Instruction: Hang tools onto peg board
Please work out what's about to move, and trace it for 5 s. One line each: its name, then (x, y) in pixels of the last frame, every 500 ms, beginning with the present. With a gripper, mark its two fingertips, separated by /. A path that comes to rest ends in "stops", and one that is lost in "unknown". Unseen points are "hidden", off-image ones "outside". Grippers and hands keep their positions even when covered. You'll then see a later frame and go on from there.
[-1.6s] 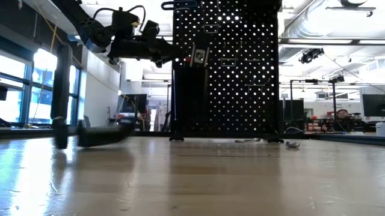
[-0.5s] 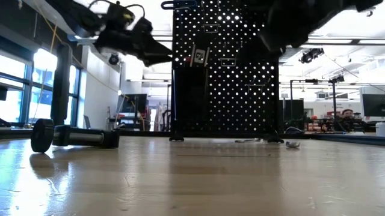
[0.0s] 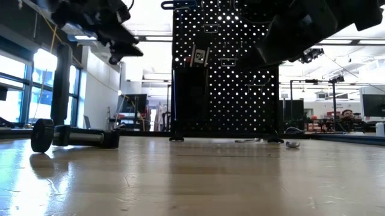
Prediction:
black C-clamp: (75, 136) (75, 136) (75, 136) (85, 132) (115, 106) (144, 81) (163, 44) (181, 14) (197, 14) (214, 14) (216, 21)
robot's left gripper: (143, 54)/(139, 43) (106, 101)/(100, 90) (95, 126)/(89, 122) (98, 148)/(94, 147) (136, 114)/(135, 114) (163, 78)/(163, 79) (170, 30)/(171, 31) (192, 9)/(193, 10) (219, 7)/(220, 10) (223, 4)/(224, 7) (235, 17)/(236, 21)
robot's right gripper: (237, 66)/(234, 70) (234, 76)/(231, 79) (231, 75)/(228, 78) (230, 73)/(227, 77) (229, 73)/(227, 77) (242, 96)/(243, 93) (260, 66)/(264, 62) (244, 19)/(246, 24) outside/(240, 13) outside/(238, 10) (223, 14)/(227, 29)

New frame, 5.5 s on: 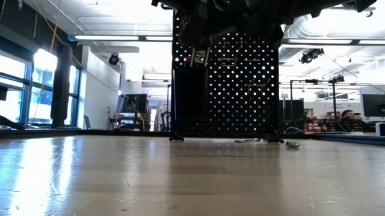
black C-clamp: (219, 27) (219, 26) (220, 25) (220, 27) (225, 30) (245, 40) (242, 47) (242, 52) (241, 52) stops
robot's left gripper: (235, 13)/(235, 17) (233, 8)/(234, 12) (234, 7)/(235, 12) (233, 7)/(234, 15) (228, 2)/(230, 13) outside/(220, 2) outside outside outside stops
robot's right gripper: (226, 15)/(228, 30) (230, 15)/(233, 33) (228, 18)/(230, 29) (229, 23)/(231, 30) (236, 24)/(238, 30) (255, 35)/(257, 40) (247, 43)/(249, 48) (247, 50)/(248, 54) (243, 50)/(245, 54) stops

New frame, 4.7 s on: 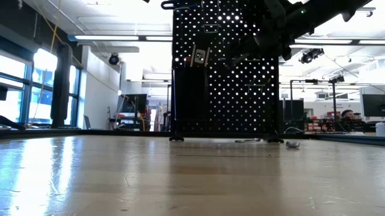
black C-clamp: (241, 53) (241, 55) (241, 57) (245, 61) (245, 61) (244, 62) (241, 60) (241, 62) stops
robot's left gripper: outside outside outside/(197, 1) outside/(195, 5) outside/(196, 4) outside/(196, 4) outside/(197, 3) outside/(197, 3) outside/(196, 5) (195, 1)/(195, 6) (194, 16)/(193, 20)
robot's right gripper: (243, 51)/(246, 55) (242, 50)/(246, 56) (242, 46)/(246, 54) (249, 46)/(253, 53) (249, 49)/(254, 56) (248, 50)/(252, 55) (246, 47)/(251, 51) (248, 52)/(254, 58) (256, 54)/(262, 59) (266, 56)/(272, 62) (301, 73)/(299, 78)

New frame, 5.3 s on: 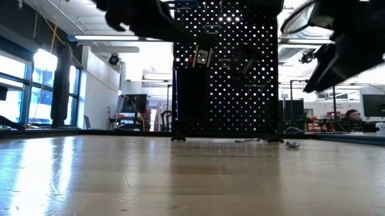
large silver combination wrench: (293, 145) (293, 145) (293, 145) (293, 145) (293, 146) (293, 148) (294, 149) (294, 149) (294, 149) (292, 149) (285, 149)
robot's left gripper: (192, 38)/(190, 40) (181, 66)/(179, 66) (187, 75)/(185, 77) (187, 76)/(186, 78) (188, 76)/(186, 78) (190, 75)/(188, 77) (200, 108)/(198, 112) (222, 125)/(221, 130) (228, 121)/(226, 125) (227, 130)/(223, 134) (221, 139)/(216, 144)
robot's right gripper: (314, 91)/(306, 92) (299, 137)/(296, 130) (292, 153)/(293, 144) (291, 149)/(291, 149) (280, 135)/(280, 135) (276, 116)/(275, 116) (285, 117)/(284, 116) (309, 139)/(293, 130) (318, 147)/(301, 138) (299, 146)/(287, 140) (293, 154)/(283, 150)

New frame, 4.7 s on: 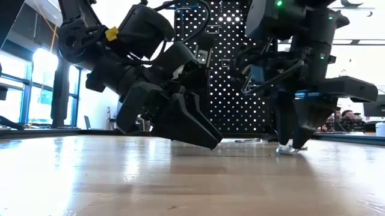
large silver combination wrench: (291, 149) (280, 149) (277, 148) (277, 146) (277, 145) (271, 143) (264, 141) (258, 139) (256, 140) stops
robot's left gripper: (221, 139)/(216, 144) (221, 134)/(219, 140) (225, 113)/(228, 117) (231, 111)/(234, 112) (249, 142)/(253, 147) (248, 148)/(248, 149) (246, 151)/(247, 151) (245, 154)/(245, 154) stops
robot's right gripper: (297, 148)/(285, 144) (278, 151)/(271, 149) (242, 135)/(241, 134) (279, 105)/(277, 104) (305, 134)/(301, 130) (288, 122)/(284, 118) (269, 115)/(264, 110) (264, 122)/(255, 117) (260, 140)/(250, 133) (262, 145)/(252, 139) (253, 145)/(242, 137)

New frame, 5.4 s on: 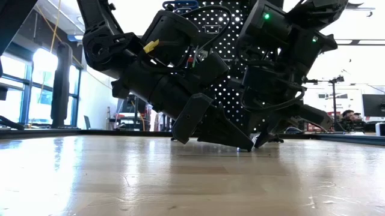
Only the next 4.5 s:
large silver combination wrench: (254, 140) (253, 141) (251, 141) (250, 140) (249, 104) (229, 25) (219, 23) (208, 21) stops
robot's left gripper: (244, 156)/(244, 157) (244, 156)/(244, 157) (243, 135)/(244, 136) (235, 118)/(235, 120) (204, 80)/(202, 82) (148, 49)/(146, 50) (129, 47)/(128, 46) (133, 49)/(131, 49) stops
robot's right gripper: (256, 147)/(245, 140) (259, 155)/(256, 153) (258, 147)/(258, 147) (258, 142)/(258, 142) (257, 110)/(257, 110) (230, 31)/(230, 31) (207, 10)/(207, 10) (207, 24)/(207, 24) (206, 21)/(206, 21) (210, 23)/(210, 23)

